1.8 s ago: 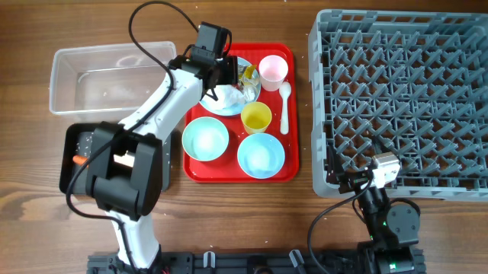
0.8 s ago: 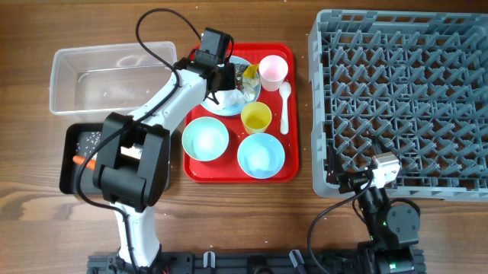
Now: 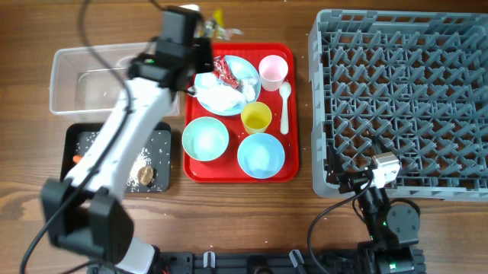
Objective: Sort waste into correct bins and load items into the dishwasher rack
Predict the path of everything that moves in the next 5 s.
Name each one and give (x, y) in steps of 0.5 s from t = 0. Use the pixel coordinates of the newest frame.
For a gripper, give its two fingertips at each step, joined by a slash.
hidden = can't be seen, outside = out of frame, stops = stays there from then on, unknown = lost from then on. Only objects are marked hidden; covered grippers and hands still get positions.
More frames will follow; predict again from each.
yellow and silver wrapper: (220, 27) (93, 52) (103, 85) (105, 92) stops
red wrapper: (223, 72) (223, 72) (223, 72) (223, 72) (223, 72) (224, 73) (224, 75) hidden (178, 40) (155, 71) (140, 89)
robot's left gripper: (201, 51)/(201, 51) (88, 81)/(88, 80) (74, 101)/(87, 90) (81, 67)/(99, 54) (195, 52)/(217, 48) (214, 69)/(234, 66) (218, 76)/(229, 74) (224, 58)/(224, 58) (160, 60)/(160, 60) (126, 83)/(132, 80) (112, 73)/(135, 59)

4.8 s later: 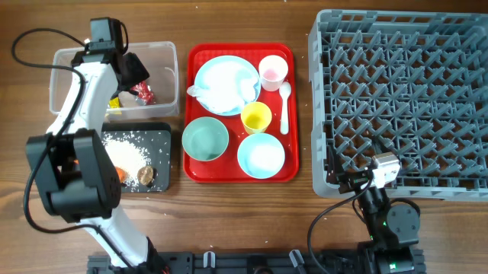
large white napkin: (217, 98) (217, 98) (218, 98) (218, 98) (220, 91) hidden (120, 93) stops
robot's left gripper: (117, 86)/(138, 74) (159, 69)/(185, 61) (214, 86)/(239, 85) (221, 94)/(241, 93) (232, 87)/(232, 87) (171, 51)/(171, 51) (110, 74)/(115, 71) (110, 42)/(132, 31) (219, 56)/(241, 54) (231, 79)/(251, 78) (242, 86)/(250, 86)

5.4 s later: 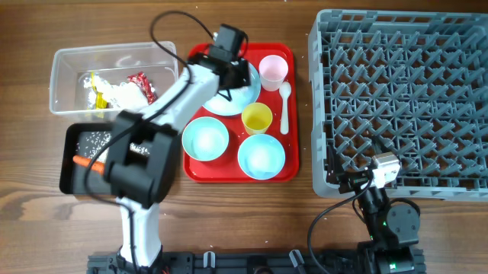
yellow cup: (257, 119) (257, 119) (257, 119) (257, 119) (257, 119) (257, 119) (257, 119) (257, 119) (258, 119) (252, 111) (234, 94)
robot's left gripper: (238, 76)/(238, 76) (137, 65)/(137, 65) (109, 82)/(139, 62) (174, 69)/(174, 69) (251, 98)/(251, 98) (242, 99)/(245, 99) (234, 110)/(247, 109) (240, 116)/(251, 115) (243, 120)/(250, 120) (246, 119)/(246, 119) (198, 87)/(198, 87)

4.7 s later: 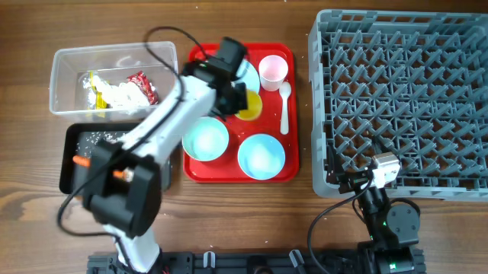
yellow cup: (247, 105) (225, 87) (225, 70) (213, 58) (215, 58) (222, 57) (244, 56) (251, 49) (263, 55) (268, 57) (268, 58)
robot's left gripper: (234, 108)/(235, 108) (190, 82)/(190, 82) (209, 69)/(209, 69) (201, 60)/(201, 60) (204, 62)/(204, 62) (209, 60)/(209, 60) (237, 56)/(237, 56) (239, 50)/(239, 50) (253, 57)/(253, 57) (258, 59)/(258, 59) (257, 59)/(257, 59)
robot's right gripper: (331, 146)/(371, 137) (331, 146)/(371, 137) (331, 146)/(371, 137) (331, 146)/(371, 137) (316, 155)/(347, 142) (324, 141)/(358, 128) (291, 75)/(312, 54) (293, 79)/(291, 51) (283, 80)/(282, 49) (278, 78)/(276, 46) (274, 71)/(274, 48)

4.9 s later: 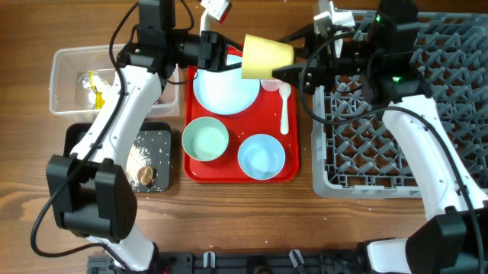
yellow cup: (268, 58) (269, 59) (271, 60) (266, 73) (263, 112) (260, 155) stops
robot's left gripper: (258, 59)/(258, 59) (257, 59)/(257, 59) (261, 61)/(261, 61) (260, 62)/(260, 62) (256, 57)/(256, 57) (234, 74)/(234, 74) (220, 77)/(222, 77) (233, 89)/(234, 88) (217, 83)/(218, 83) stops
robot's right gripper: (274, 73)/(273, 49) (274, 71)/(274, 48) (270, 76)/(269, 49) (270, 66)/(270, 40) (270, 65)/(269, 47) (283, 83)/(291, 78) (268, 146)/(280, 134) (268, 144)/(282, 133) (261, 152)/(273, 140) stops

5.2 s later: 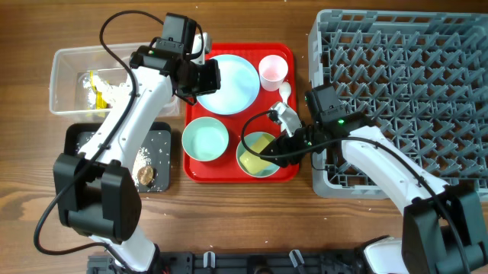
yellow cup: (258, 155) (257, 155) (257, 154) (255, 155) (253, 156) (253, 155) (253, 155) (252, 152) (250, 148) (233, 121) (196, 82)
robot's left gripper: (217, 84)/(218, 84) (217, 84)/(218, 84) (210, 82)/(212, 82) (209, 82)/(210, 81) (196, 81)/(196, 81) (207, 117)/(207, 117) (231, 142)/(242, 142) (232, 157)/(243, 157) (238, 156)/(238, 156) (215, 112)/(215, 112) (196, 80)/(196, 80)
robot's right gripper: (262, 156)/(273, 145) (258, 159)/(268, 150) (257, 157)/(268, 151) (246, 159)/(257, 153) (239, 167)/(250, 160) (259, 122)/(284, 112) (285, 113)/(315, 108) (286, 113)/(318, 108) (286, 113)/(318, 108) (283, 117)/(313, 109) (260, 121)/(264, 88)

